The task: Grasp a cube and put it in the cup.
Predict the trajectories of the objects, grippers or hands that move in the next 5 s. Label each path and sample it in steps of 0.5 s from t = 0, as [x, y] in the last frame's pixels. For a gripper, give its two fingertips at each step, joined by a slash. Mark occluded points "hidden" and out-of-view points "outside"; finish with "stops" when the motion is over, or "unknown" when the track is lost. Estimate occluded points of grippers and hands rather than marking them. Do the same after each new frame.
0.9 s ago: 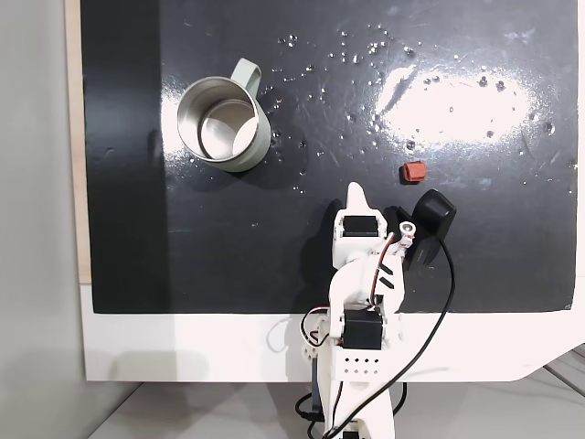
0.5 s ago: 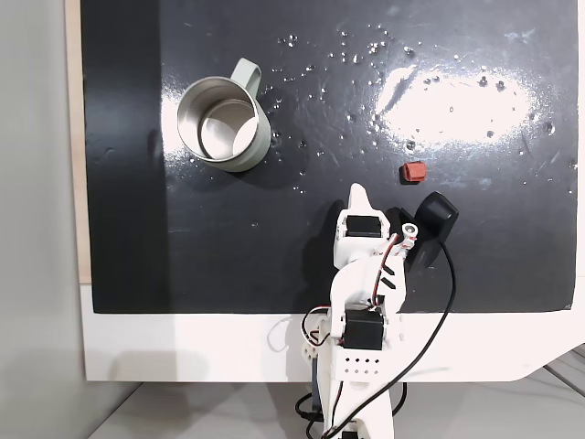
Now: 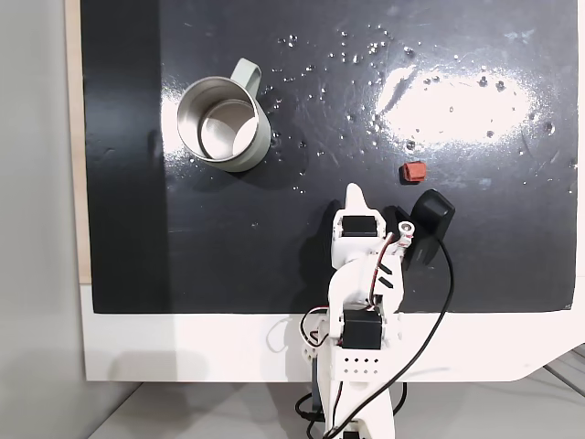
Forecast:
gripper: [358, 187]/[358, 187] [370, 186]/[370, 186] [403, 177]/[403, 177] [422, 151]/[422, 150] [418, 166]/[418, 166] [414, 178]/[414, 177] [420, 183]/[413, 146] [419, 191]/[411, 152] [423, 182]/[416, 146] [418, 183]/[411, 151] [416, 183]/[412, 161]

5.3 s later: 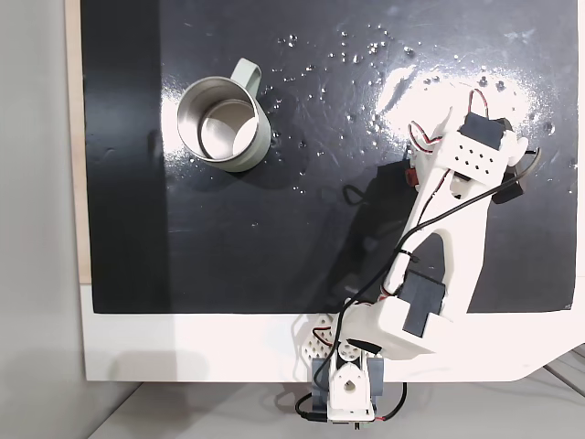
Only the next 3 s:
gripper: [418, 183]/[416, 172] [419, 184]/[418, 174] [415, 170]/[413, 157] [400, 136]/[398, 122] [288, 80]/[282, 66] [216, 114]/[207, 104] [215, 132]/[195, 111]

